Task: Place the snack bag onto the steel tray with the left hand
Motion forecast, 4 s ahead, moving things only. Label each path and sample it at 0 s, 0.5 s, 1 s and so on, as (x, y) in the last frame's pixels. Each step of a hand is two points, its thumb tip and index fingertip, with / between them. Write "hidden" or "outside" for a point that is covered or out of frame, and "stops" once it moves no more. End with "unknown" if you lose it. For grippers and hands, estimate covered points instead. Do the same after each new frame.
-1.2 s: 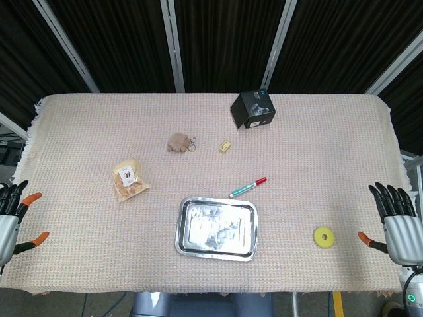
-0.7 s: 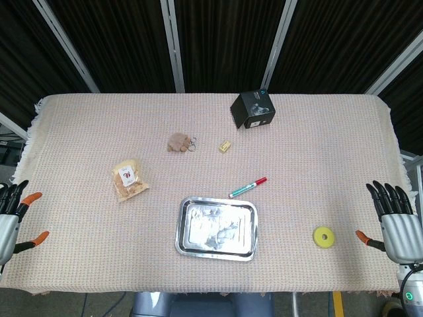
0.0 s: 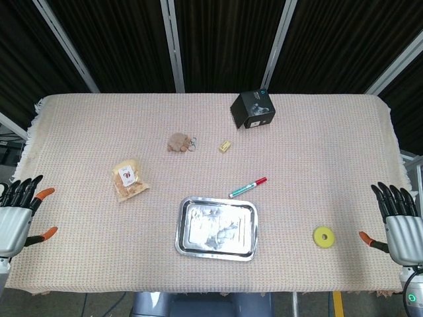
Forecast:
snack bag with white label: (130, 180) (130, 180) (130, 180) (132, 181) (139, 180) (170, 198) (206, 221) (221, 226) (221, 226)
left robot hand: (57, 228)/(54, 190) (88, 217)/(96, 172) (112, 200)/(124, 159) (125, 196)/(136, 159) (137, 190)/(142, 165) (166, 205)/(175, 184) (197, 224)/(215, 201) (187, 216)/(204, 173) (108, 194)/(107, 150)
right robot hand: (360, 232)/(371, 185) (360, 232)/(371, 184) (365, 233)/(379, 185) (367, 232)/(382, 185) (367, 231)/(383, 184) (367, 231)/(382, 184) (367, 231)/(382, 184) (366, 230)/(380, 183) (360, 228)/(371, 180)

